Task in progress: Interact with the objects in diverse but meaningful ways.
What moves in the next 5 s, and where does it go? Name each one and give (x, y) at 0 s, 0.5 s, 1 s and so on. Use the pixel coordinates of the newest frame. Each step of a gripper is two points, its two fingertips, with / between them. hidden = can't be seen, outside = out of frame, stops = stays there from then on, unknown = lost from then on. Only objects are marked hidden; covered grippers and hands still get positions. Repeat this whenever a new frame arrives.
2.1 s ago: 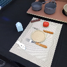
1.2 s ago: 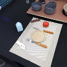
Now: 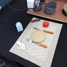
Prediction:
brown sausage: (36, 21) (36, 21) (36, 21) (36, 21) (36, 21) (36, 21) (36, 21) (36, 21) (36, 17) (37, 14) (37, 11)
gripper: (32, 9)/(32, 7) (32, 12)/(33, 10) (32, 14)/(33, 12) (32, 17)/(32, 15) (32, 18)/(32, 17) (33, 20)/(33, 18) (33, 21)/(33, 19) (33, 22)/(33, 20) (33, 21)/(33, 20) (34, 16)/(34, 15) (35, 11)/(34, 9)

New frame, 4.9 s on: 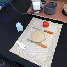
brown sausage: (37, 12) (37, 10) (38, 11) (39, 17) (40, 22) (40, 27) (40, 32) (41, 35) stops
gripper: (35, 12)/(34, 10) (35, 9)/(34, 7) (35, 11)/(35, 10) (36, 17)/(36, 15) (38, 22)/(38, 20) (36, 28)/(37, 25) (37, 31)/(37, 29) (37, 35)/(38, 32) (39, 35)/(40, 32) (42, 30)/(42, 27) (37, 26)/(38, 23)

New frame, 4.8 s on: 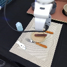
gripper: (40, 26)/(40, 24) (32, 28)/(33, 25) (25, 33)/(27, 30) (24, 37)/(26, 34) (24, 40)/(26, 37) (19, 44)/(22, 41) (19, 47)/(21, 44) (19, 47)/(21, 44) (20, 48)/(22, 45) (20, 49)/(22, 46) (19, 49)/(21, 46)

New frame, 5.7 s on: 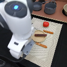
white toy fish: hidden hidden (35, 28) (39, 22) (39, 18) (39, 15) (37, 16) (34, 18) (32, 19) (31, 20) (31, 21)
gripper: (24, 48)/(26, 44) (32, 37)/(34, 34) (39, 29)/(40, 26) (43, 22)/(43, 20) (44, 18)/(44, 15) (43, 15)/(43, 13) (41, 16)/(40, 13) (37, 18)/(37, 16) (35, 20)/(35, 18) (33, 20)/(33, 18) (33, 20)/(33, 18)

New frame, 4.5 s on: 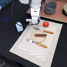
gripper: (33, 20)/(33, 18) (33, 20)/(33, 18) (35, 19)/(35, 17) (38, 16)/(39, 14) (41, 16)/(42, 14) (43, 15)/(44, 13) (45, 15)/(46, 13) (46, 18)/(46, 16) (45, 20)/(45, 18) (43, 22)/(44, 20) (44, 23)/(45, 21)

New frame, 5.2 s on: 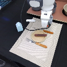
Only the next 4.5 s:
red tomato: (46, 24) hidden hidden hidden hidden (50, 21) (47, 21) (45, 21) (42, 22) (38, 25)
gripper: (45, 24)/(45, 21) (44, 25)/(45, 23) (44, 25)/(44, 23) (44, 26)/(45, 24) (44, 26)/(45, 24) (48, 22)/(48, 20) (47, 19)/(48, 17) (44, 20)/(45, 18) (40, 22)/(41, 20) (35, 25)/(37, 23)

